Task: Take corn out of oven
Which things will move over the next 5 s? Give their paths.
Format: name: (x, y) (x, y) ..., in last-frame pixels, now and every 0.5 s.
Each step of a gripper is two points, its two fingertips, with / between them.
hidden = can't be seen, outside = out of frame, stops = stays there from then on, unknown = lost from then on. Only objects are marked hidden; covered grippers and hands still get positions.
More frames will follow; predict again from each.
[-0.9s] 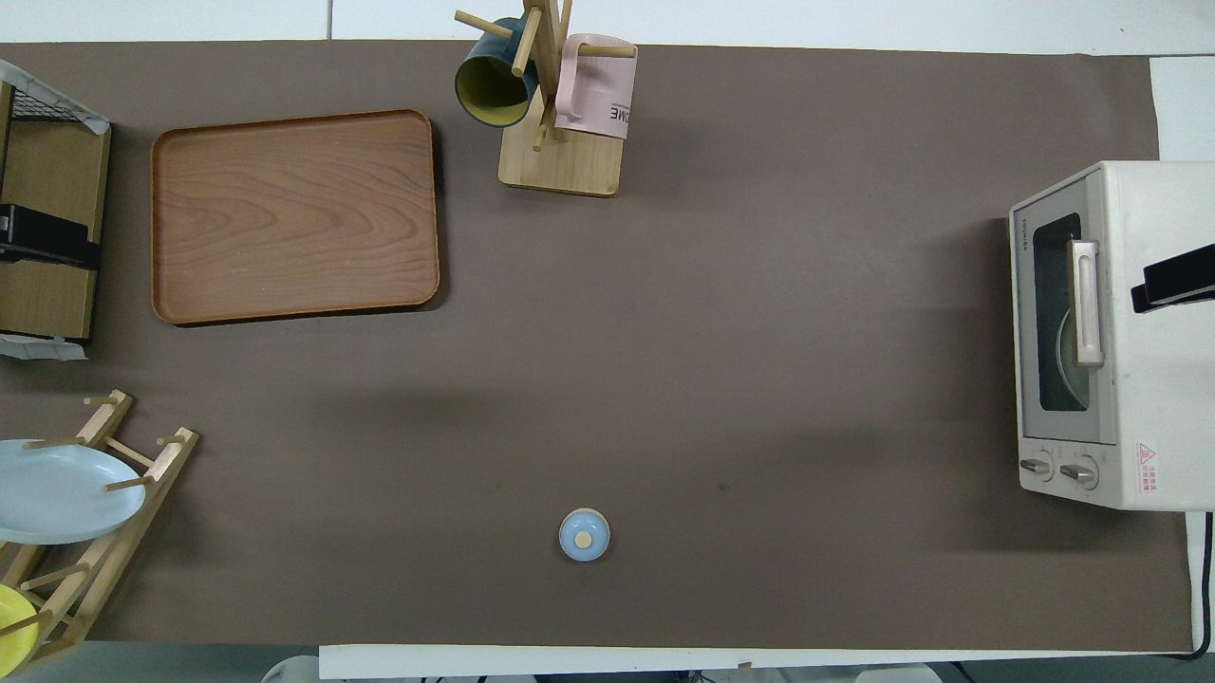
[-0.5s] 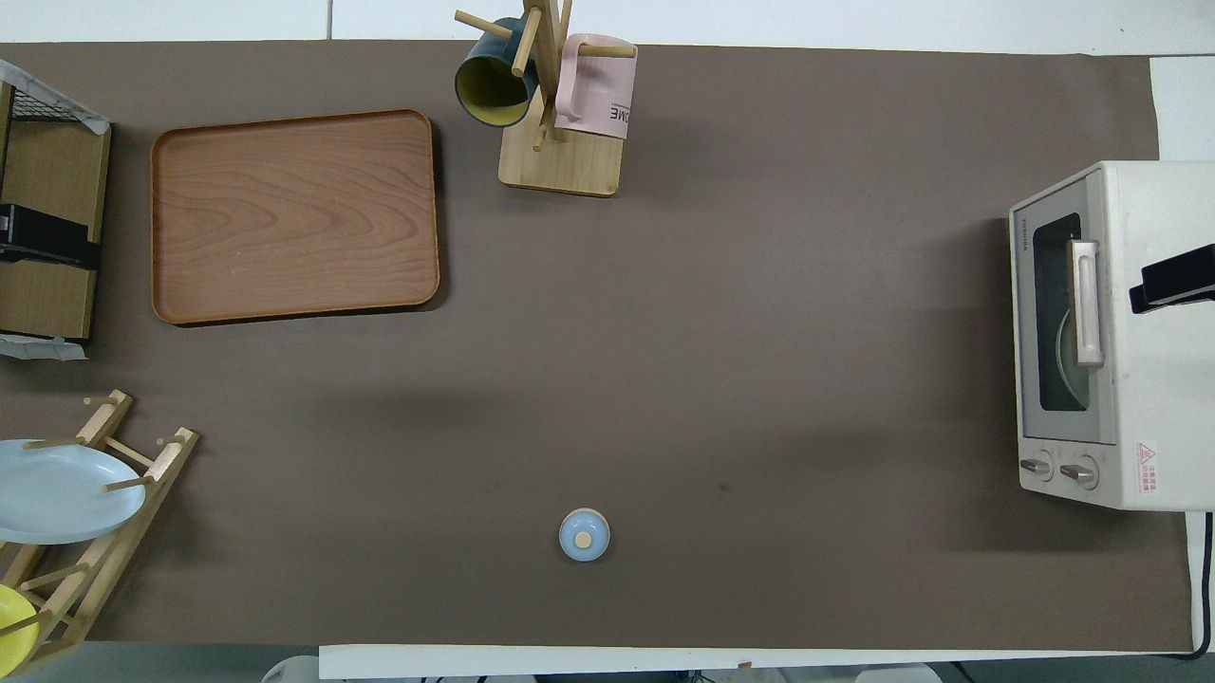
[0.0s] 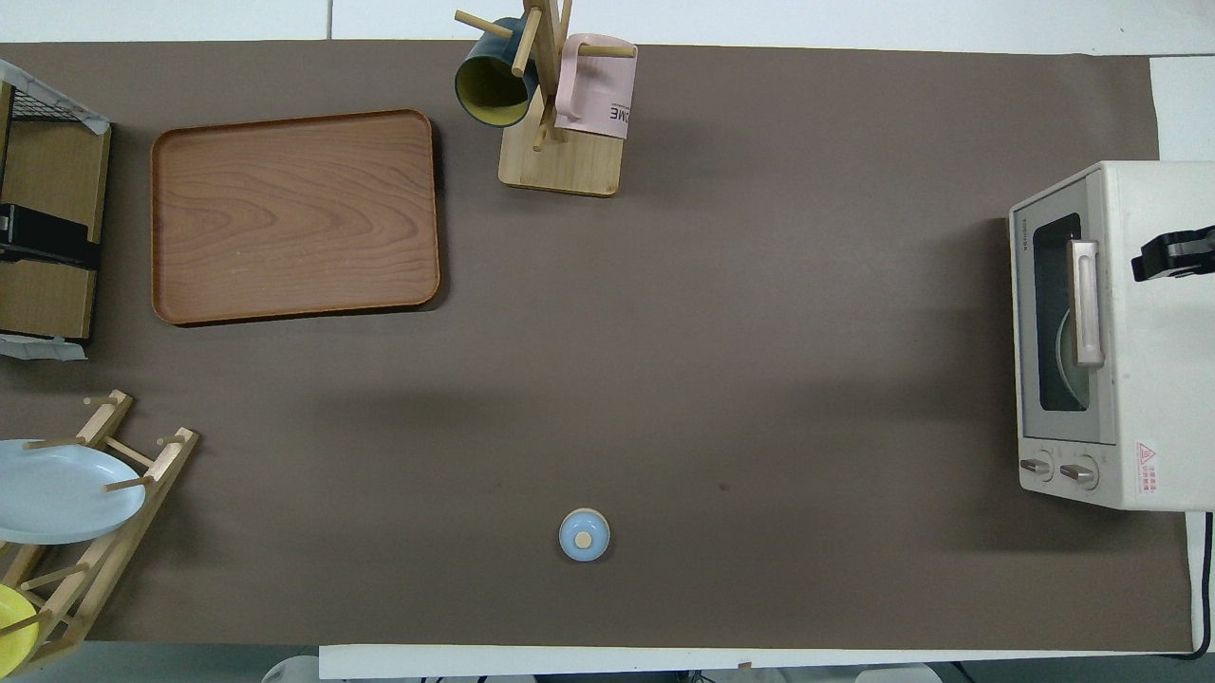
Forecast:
toaster oven door: (1061, 307) (1061, 307) (1052, 308) (998, 311) (966, 320) stops
light green plate: (1046, 355) (1046, 355) (1046, 355) hidden (1046, 355) (1046, 355) (1046, 355) hidden hidden (701, 340) (607, 347)
yellow corn cob: hidden hidden hidden hidden (1035, 355) (1035, 355) (1035, 355) hidden hidden (714, 337) (615, 347)
robot's right gripper: (1178, 263)/(1140, 268) (1098, 273)/(1097, 273) (1078, 278)/(1077, 278) (952, 265)/(951, 265) (899, 257)/(899, 257) (897, 256)/(874, 255) (1006, 312)/(950, 303) (987, 326)/(960, 323) (882, 312)/(879, 312) (576, 329)/(574, 329) (607, 303)/(569, 291)

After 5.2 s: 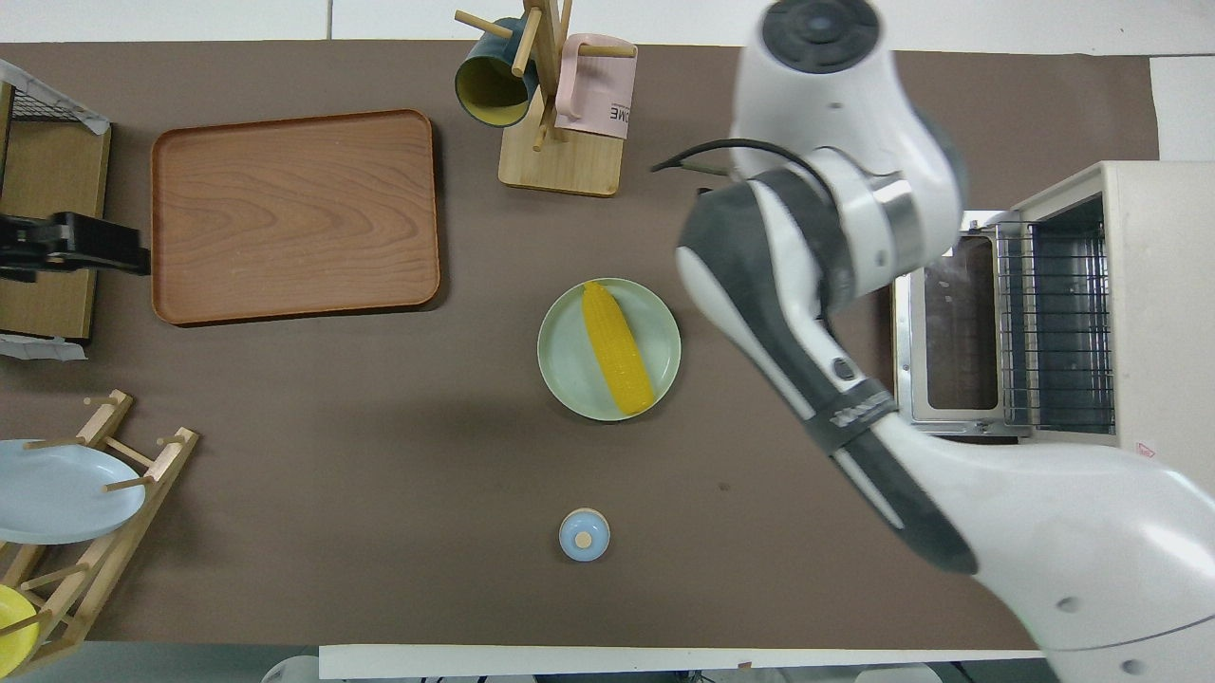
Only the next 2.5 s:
toaster oven door: (959, 323) (959, 323) (959, 322) (962, 320) (1033, 310) (1061, 307)
yellow corn cob: (615, 347) (615, 347) (614, 347) (568, 312) (369, 225) (309, 195)
robot's left gripper: (133, 260)/(22, 267) (575, 327)/(502, 347) (630, 316)/(577, 333) (558, 277)/(521, 290) (320, 176)/(279, 176) (253, 149)/(170, 151)
robot's right gripper: (769, 259)/(715, 249) (866, 309)/(864, 309) (889, 314)/(888, 314) (911, 304)/(910, 305) (1041, 291)/(1039, 291) (1086, 300)/(1044, 306)

